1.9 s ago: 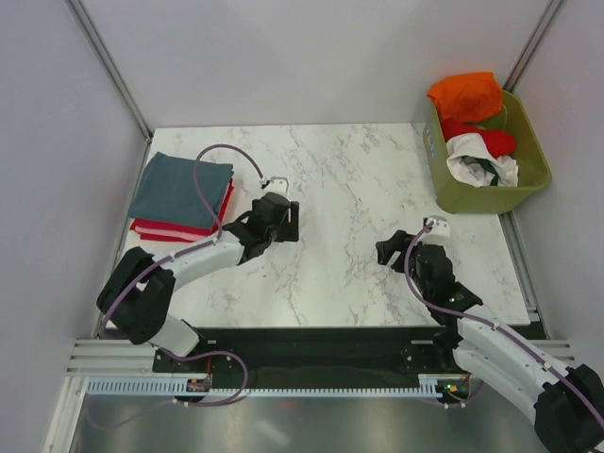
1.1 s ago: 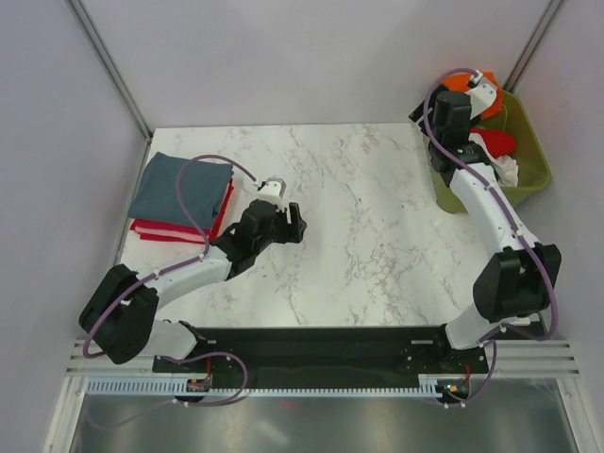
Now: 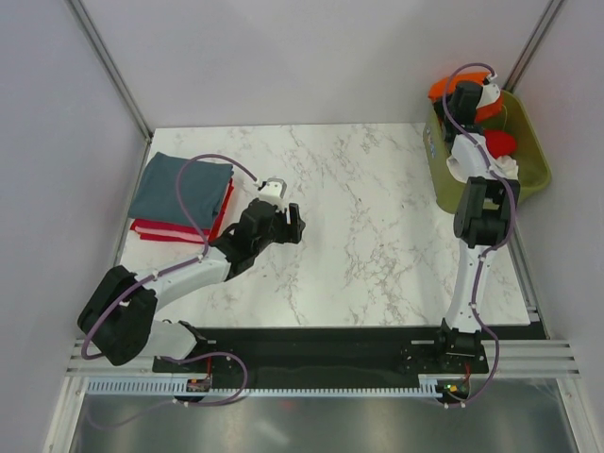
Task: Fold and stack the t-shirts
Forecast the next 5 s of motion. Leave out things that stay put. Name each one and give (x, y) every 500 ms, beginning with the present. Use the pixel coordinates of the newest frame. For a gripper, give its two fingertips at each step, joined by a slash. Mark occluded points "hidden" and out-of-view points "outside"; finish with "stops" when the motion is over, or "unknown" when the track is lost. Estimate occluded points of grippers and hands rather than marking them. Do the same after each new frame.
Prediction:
orange t-shirt: (466, 96) (456, 81) (380, 157) (354, 189) (354, 193) (354, 193) (337, 196) (333, 242) (337, 256) (344, 258) (346, 259)
robot's left gripper: (282, 219)/(304, 223) (276, 217)/(298, 220) (262, 213)/(286, 214) (254, 218)/(285, 215) (255, 221)/(285, 218) (255, 220)/(284, 217) (249, 221)/(279, 216) (247, 222)/(277, 217) (282, 222)/(309, 223) (288, 222)/(312, 221) (303, 223)/(316, 222)
robot's right gripper: (440, 99)/(440, 99) (464, 44)/(464, 44) (412, 54)/(416, 63) (383, 184)/(398, 193) (344, 213)/(358, 213) (355, 220)/(355, 220) (348, 154)/(348, 154) (376, 210)/(376, 210) (403, 246)/(403, 246) (422, 248)/(422, 248) (418, 251)/(418, 251)

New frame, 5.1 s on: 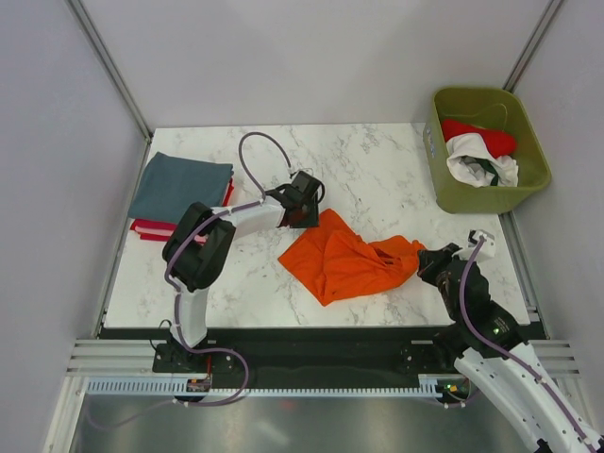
orange t-shirt: (346, 259) (343, 232) (337, 154) (312, 182) (292, 217) stops
robot's left gripper: (306, 224)/(316, 224) (298, 210)/(298, 210) (219, 122)/(219, 122) (214, 186)/(214, 186) (220, 220)/(220, 220) (220, 227)/(220, 227) stops
robot's right gripper: (418, 251)/(418, 251) (402, 249)/(402, 249) (421, 139)/(421, 139) (413, 209)/(429, 220) (359, 232)/(371, 234) (331, 240)/(344, 239) (304, 230)/(316, 228) (306, 232)/(313, 230) (311, 232)/(314, 231) (309, 233)/(316, 232) (318, 223)/(318, 223)

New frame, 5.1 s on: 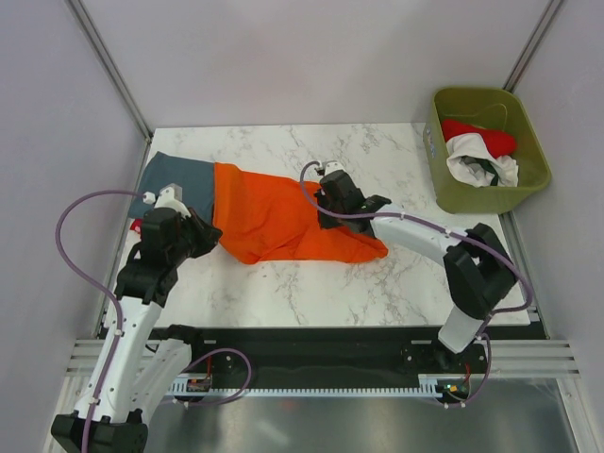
orange t-shirt: (293, 217) (310, 205) (346, 192) (395, 212) (344, 253) (338, 169) (357, 108) (333, 179) (334, 196) stops
robot's left gripper: (219, 231)/(219, 231) (219, 233)/(219, 233) (202, 175)/(202, 175) (143, 172)/(143, 172) (207, 174)/(207, 174) (200, 72)/(200, 72) (226, 140)/(226, 140) (249, 219)/(249, 219) (234, 251)/(234, 251) (234, 239)/(234, 239) (235, 227)/(235, 227)
robot's right gripper: (321, 219)/(321, 219) (385, 196)/(385, 196) (439, 124)/(439, 124) outside (470, 107)/(470, 107) (481, 18)/(481, 18) (468, 93)/(468, 93) (431, 193)/(431, 193) (443, 218)/(443, 218) (425, 215)/(425, 215) (425, 185)/(425, 185)

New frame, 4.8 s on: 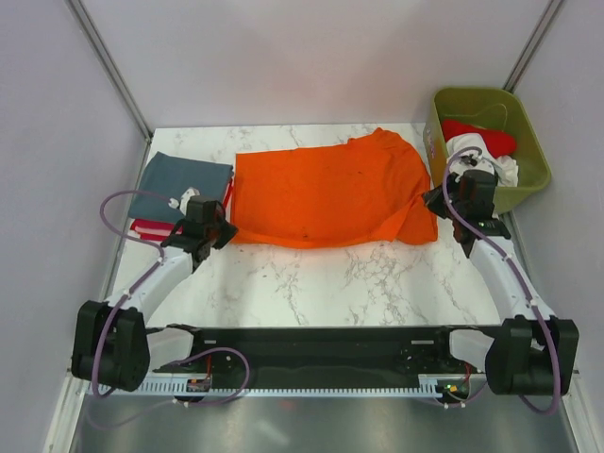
robot's left gripper: (235, 229)/(235, 229) (235, 220)/(235, 220) (236, 217)/(236, 217) (237, 217)/(237, 217) (235, 212)/(235, 212) (231, 213)/(241, 197) (231, 224)/(240, 213) (233, 199)/(236, 198) (236, 202)/(236, 202) (225, 207)/(225, 207) (212, 204)/(212, 204)
robot's right gripper: (425, 195)/(425, 195) (424, 176)/(424, 176) (418, 173)/(418, 173) (417, 166)/(417, 166) (417, 162)/(417, 162) (398, 158)/(414, 167) (410, 179)/(421, 186) (408, 194)/(414, 198) (402, 197)/(408, 201) stops

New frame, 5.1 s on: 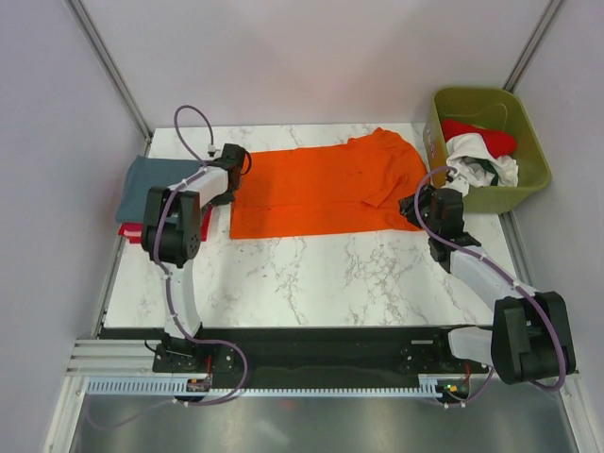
robot's left gripper: (213, 205)/(213, 205) (239, 208)/(246, 207) (237, 242)/(245, 234) (239, 248)/(245, 236) (240, 235)/(240, 235) (231, 234)/(231, 234) (230, 235)/(230, 235) (225, 232)/(225, 232) (224, 238)/(224, 238) stops
robot's right gripper: (400, 201)/(408, 205) (407, 203)/(416, 209) (407, 205)/(416, 211) (408, 205)/(417, 212) (407, 206)/(418, 215) (408, 226)/(417, 236) (418, 230)/(421, 235) (432, 222)/(439, 233) (424, 231)/(431, 241) (418, 231)/(424, 240) (427, 230)/(427, 230)

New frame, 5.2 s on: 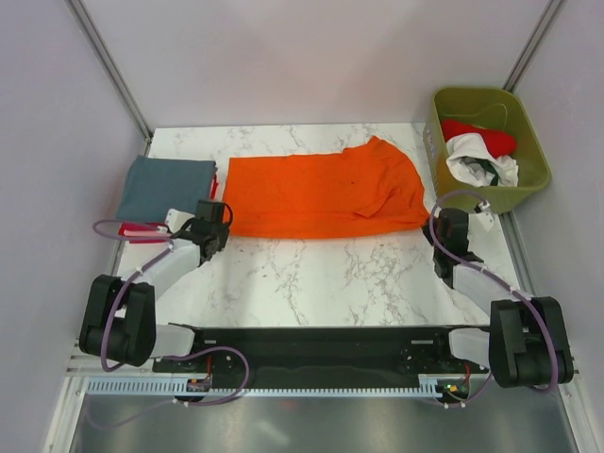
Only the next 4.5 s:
orange t-shirt: (327, 193) (328, 185) (327, 201) (327, 204) (325, 216) (323, 224) stops
robot's left gripper: (222, 231)/(222, 231) (210, 204)/(210, 204) (208, 217)/(208, 217) (209, 235)/(209, 235) (211, 258)/(211, 258) (205, 282)/(215, 260) (215, 235)/(233, 219) (223, 201)/(243, 188) (230, 188)/(249, 177) (233, 179)/(251, 170)
robot's right gripper: (429, 220)/(429, 220) (440, 180)/(440, 180) (443, 203)/(443, 203) (441, 221)/(441, 221) (439, 243)/(439, 244) (439, 241)/(448, 255) (407, 203)/(419, 210) (380, 166)/(394, 171) (370, 161)/(383, 163) (382, 161)/(382, 161)

